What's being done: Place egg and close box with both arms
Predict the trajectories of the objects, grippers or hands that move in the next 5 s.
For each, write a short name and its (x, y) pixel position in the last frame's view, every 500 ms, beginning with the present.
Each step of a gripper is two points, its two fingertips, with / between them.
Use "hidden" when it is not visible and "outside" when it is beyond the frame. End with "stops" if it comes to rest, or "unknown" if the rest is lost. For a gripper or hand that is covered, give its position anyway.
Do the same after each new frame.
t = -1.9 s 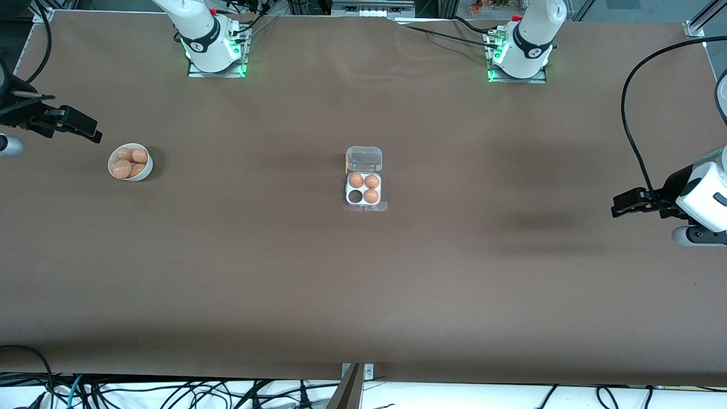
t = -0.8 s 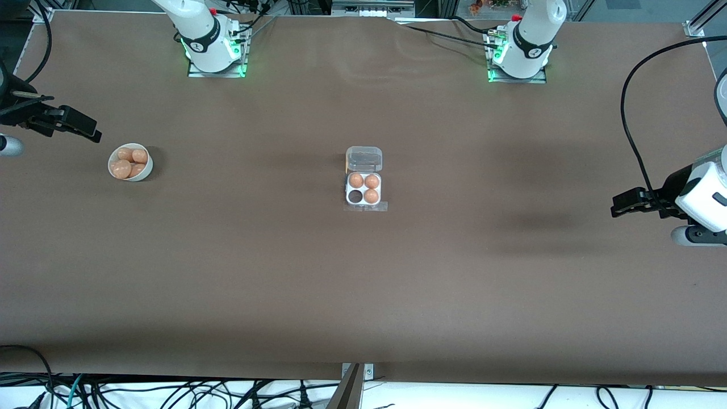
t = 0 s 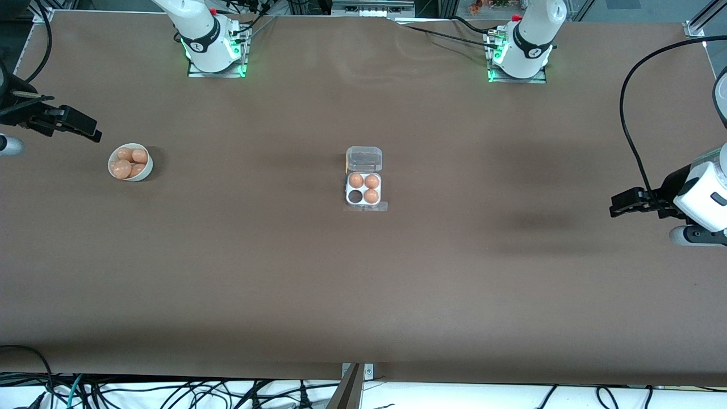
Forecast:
robot's right gripper: (54, 132)/(97, 138) (54, 132)/(97, 138) (60, 137)/(102, 143) (73, 171)/(110, 179) (86, 179)/(118, 185) (99, 172)/(130, 175) (105, 169)/(134, 172) (108, 169)/(133, 171) (113, 169)/(130, 170) stops

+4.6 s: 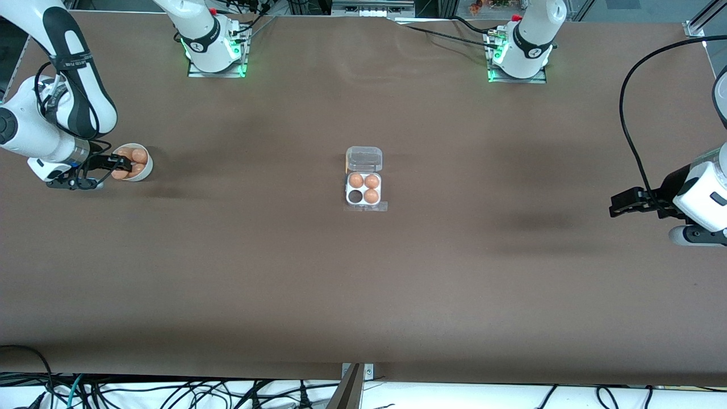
brown egg: (120, 172) (137, 168) (153, 165) (170, 163) (220, 169) (271, 180) (318, 189) (347, 193) (357, 194) (361, 193) (364, 192)
robot's right gripper: (114, 168)/(129, 169) (113, 163)/(127, 163) (121, 161)/(134, 163) (166, 160)/(177, 166) (219, 163)/(227, 173) (268, 176)/(274, 188) (319, 183)/(325, 196) (351, 186)/(356, 199) (360, 189)/(365, 202) stops

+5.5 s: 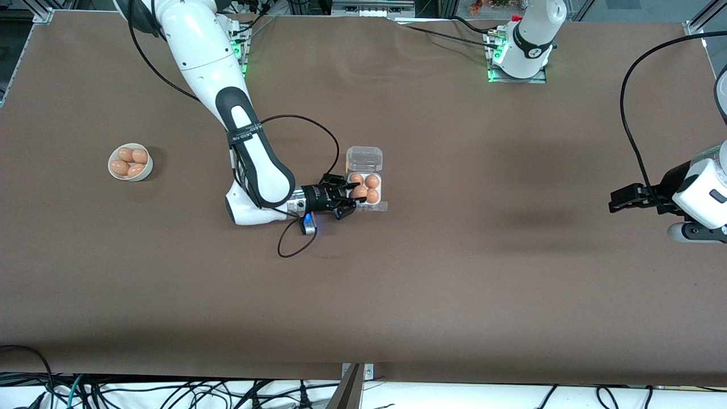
robot's left gripper: (612, 208)/(657, 209) (612, 208)/(657, 208) (612, 208)/(657, 208) (611, 208)/(654, 209) (582, 195)/(611, 199) (519, 173)/(529, 174) (463, 145)/(465, 145) (426, 128)/(426, 128) (398, 116)/(398, 116) (382, 123)/(382, 123) (363, 123)/(363, 123)
robot's right gripper: (359, 185)/(365, 198) (358, 179)/(364, 191) (353, 175)/(364, 198) (340, 178)/(355, 200) (277, 191)/(300, 208) (197, 187)/(230, 201) (117, 166)/(160, 176) (46, 122)/(97, 127) (40, 123)/(89, 129) (47, 123)/(94, 128) (52, 124)/(98, 128)

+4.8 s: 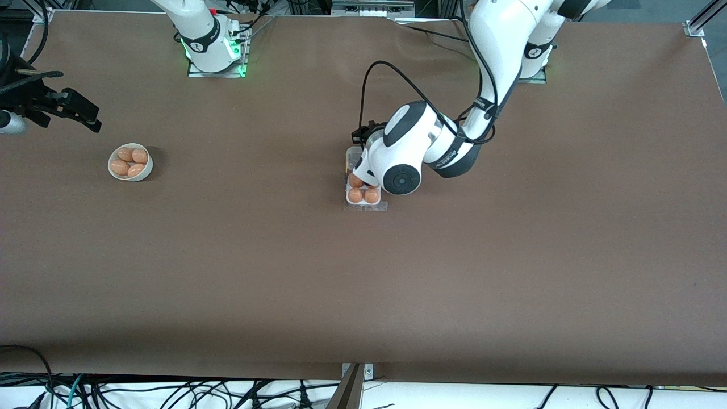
robot's left gripper: (371, 123)/(371, 123) (358, 123)/(358, 123) (358, 126)/(358, 126) (358, 134)/(359, 134) (358, 141)/(358, 141) (359, 155)/(359, 155) (367, 175)/(367, 175) (390, 192)/(398, 190) (455, 224)/(488, 211) (520, 235)/(559, 222) (574, 239)/(612, 223)

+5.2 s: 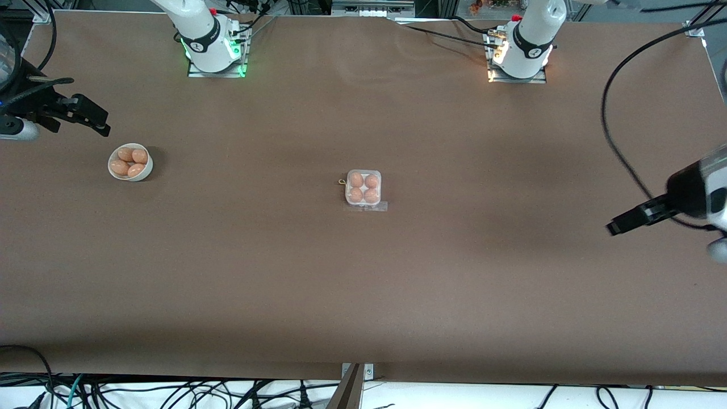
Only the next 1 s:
robot's left gripper: (609, 230)/(648, 215) (594, 207)/(640, 198) (580, 200)/(624, 198)

